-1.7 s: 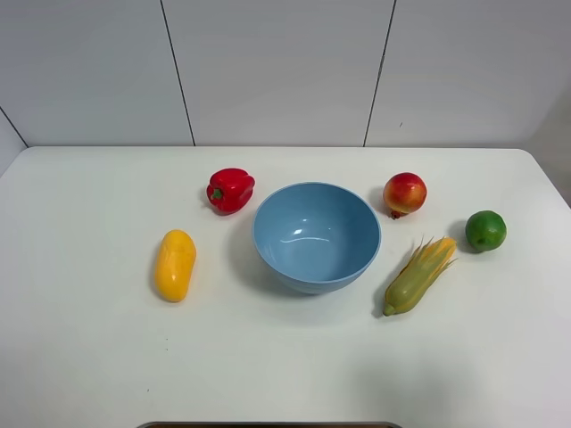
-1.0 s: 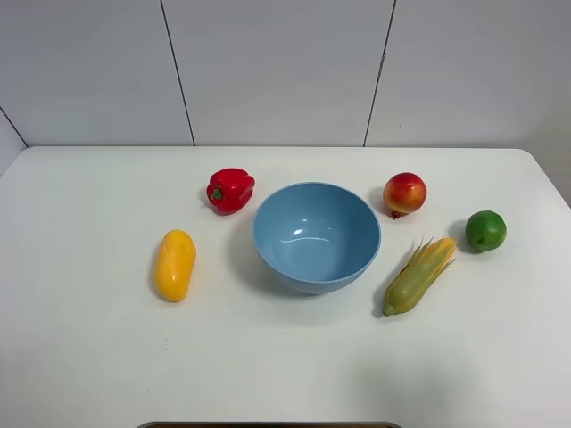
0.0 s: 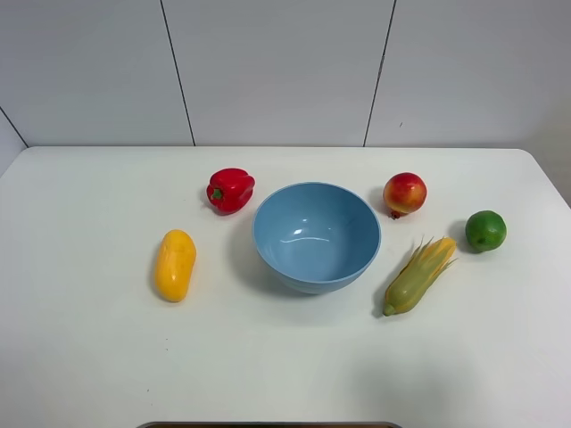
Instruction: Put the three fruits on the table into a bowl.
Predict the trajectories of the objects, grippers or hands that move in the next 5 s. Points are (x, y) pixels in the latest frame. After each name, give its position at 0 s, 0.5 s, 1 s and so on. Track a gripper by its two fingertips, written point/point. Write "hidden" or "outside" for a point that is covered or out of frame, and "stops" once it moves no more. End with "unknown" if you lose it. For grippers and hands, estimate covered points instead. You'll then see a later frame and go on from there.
right gripper: outside outside outside (518, 151)/(569, 162) (488, 189)/(558, 201) (475, 212)/(537, 225) (466, 220)/(524, 234) (456, 229)/(511, 242) (450, 236)/(500, 249) (456, 238)/(495, 248) (456, 238)/(495, 248)

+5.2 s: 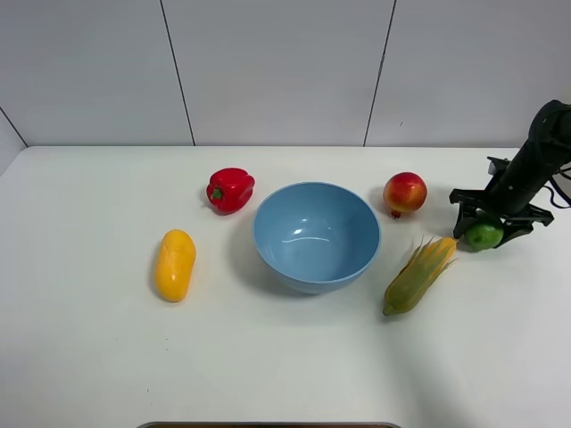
green lime: (484, 230) (500, 179) (438, 158) (349, 173) (320, 208) (319, 218) (308, 254) (312, 243) (315, 241) stops
right gripper: (456, 238)/(495, 248) (468, 186)/(515, 195) (406, 168)/(456, 167) (321, 188)/(367, 172) (296, 227)/(336, 205) (296, 233)/(337, 210) (296, 239)/(340, 214) (294, 204)/(340, 179) (338, 184)/(386, 167) (384, 165)/(434, 156) (393, 171)/(443, 167)

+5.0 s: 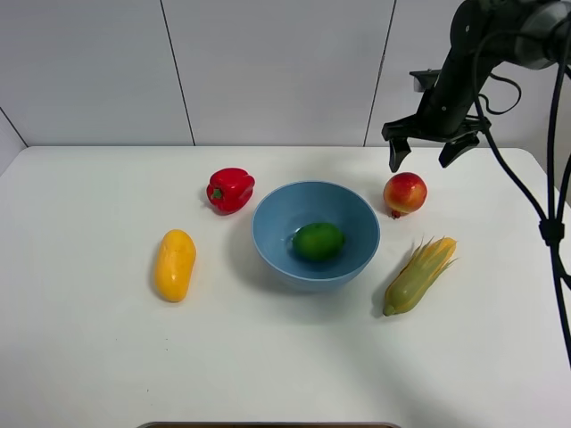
red pomegranate: (405, 193) (405, 193) (405, 193) (405, 193) (405, 193) (403, 193) (401, 193) (402, 192) (408, 169) (414, 124) (374, 149)
right gripper: (393, 171)/(443, 167) (384, 193)/(437, 188) (387, 194)/(438, 190) (379, 200)/(429, 195) (374, 204)/(424, 198) (374, 205)/(421, 198) (377, 205)/(419, 198) (377, 204)/(420, 197) (381, 182)/(426, 175) (383, 138)/(436, 131) (344, 167)/(394, 152)

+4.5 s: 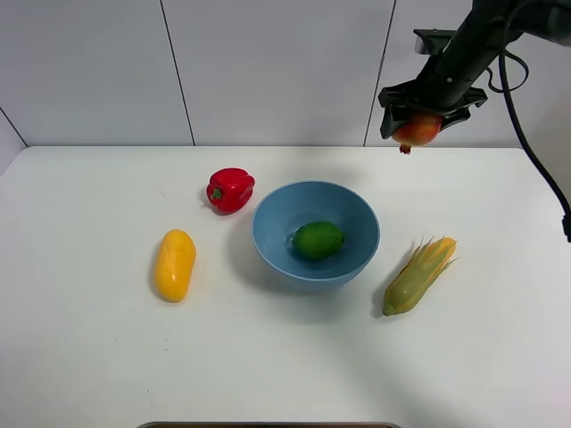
red pomegranate: (416, 123) (375, 148) (335, 173) (309, 195) (305, 197) (283, 235) (302, 259) (298, 257) stops
right gripper: (385, 137)/(437, 130) (346, 166)/(396, 151) (307, 195)/(354, 172) (284, 219)/(328, 191) (278, 221)/(325, 192) (276, 223)/(321, 199) (273, 215)/(320, 191) (287, 153)/(341, 126) (331, 134)/(391, 101) (391, 129)/(456, 95) (434, 136)/(500, 103)

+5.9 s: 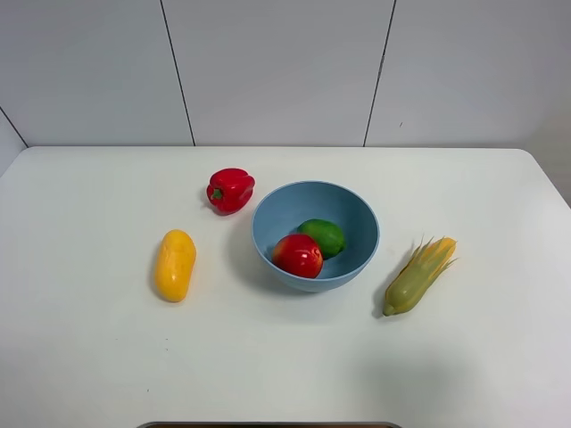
left gripper: outside outside outside outside outside outside outside outside outside (60, 207)/(125, 205) (102, 225)/(165, 226)

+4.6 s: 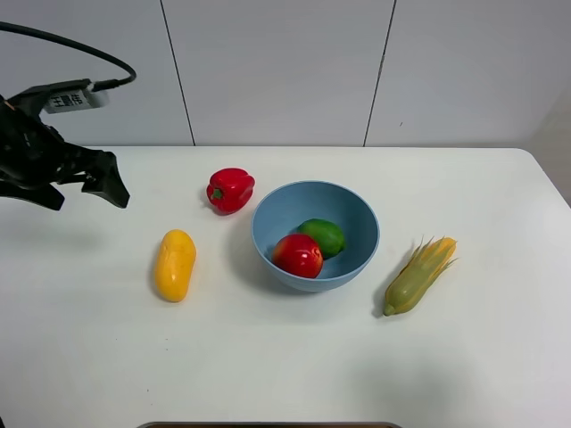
yellow mango: (175, 265) (175, 265) (175, 265) (175, 265) (175, 265) (174, 265) (168, 265) (166, 266) (162, 259) (156, 241) (152, 224)
left gripper: (60, 207)/(125, 205) (112, 230)/(176, 232) (136, 248)/(197, 253) (141, 253)/(198, 261) (144, 262)/(200, 270) (146, 268)/(198, 276) (149, 268)/(192, 276) (150, 269)/(189, 277) (145, 261)/(186, 269) (137, 242)/(183, 249) (130, 223)/(180, 229)

